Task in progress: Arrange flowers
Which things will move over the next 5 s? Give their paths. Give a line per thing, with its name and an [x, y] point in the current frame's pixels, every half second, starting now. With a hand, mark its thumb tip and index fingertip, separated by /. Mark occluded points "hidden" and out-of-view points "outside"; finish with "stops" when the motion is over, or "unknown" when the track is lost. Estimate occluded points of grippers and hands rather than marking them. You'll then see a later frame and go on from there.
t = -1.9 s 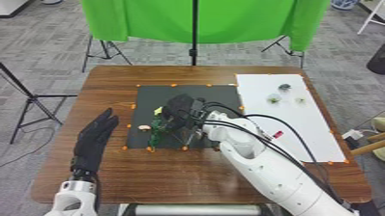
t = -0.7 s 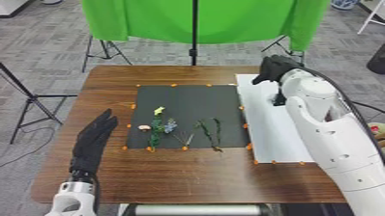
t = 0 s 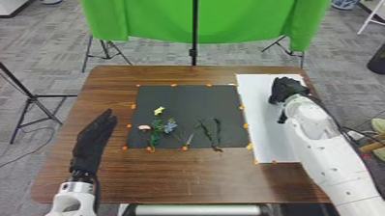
pale blue rose head: [274, 98] [266, 96] hidden [186, 117] [186, 119] [187, 121] stops
small cream flower: hidden hidden [300, 100] [300, 100] [300, 100] hidden hidden [300, 100] [301, 100] [259, 103] [206, 107]
right robot hand: [270, 101]/[274, 95] [248, 97]/[253, 92] [188, 104]/[190, 98] [181, 119]/[182, 112] [182, 122]/[182, 114] [221, 94]/[228, 84] [260, 66]/[274, 54] [286, 89]/[299, 78] [297, 97]/[304, 93] [257, 103]/[261, 98] [206, 109]/[208, 102]

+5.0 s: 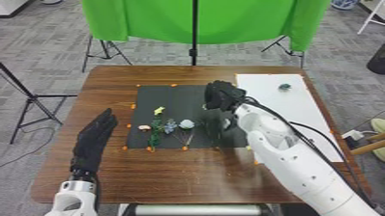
dark teal flower: [285, 87] [285, 87] [285, 87] [285, 87] [279, 91] [271, 98] [242, 111] [227, 123] [227, 126] stops
right robot hand: [206, 109]/[208, 102] [206, 115]/[206, 107] [235, 104]/[239, 96] [264, 93]/[271, 84] [272, 93]/[279, 85] [265, 99]/[271, 93] [238, 113]/[242, 106] [224, 126]/[227, 118] [225, 121]/[230, 112] [230, 108]/[235, 97] [267, 110]/[278, 92]

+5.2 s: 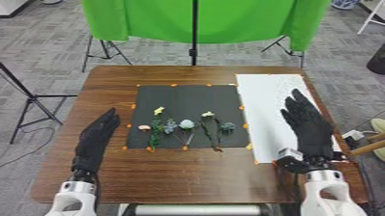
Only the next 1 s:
right robot hand: [282, 111]/[295, 90] [271, 116]/[280, 97] [269, 118]/[279, 99]

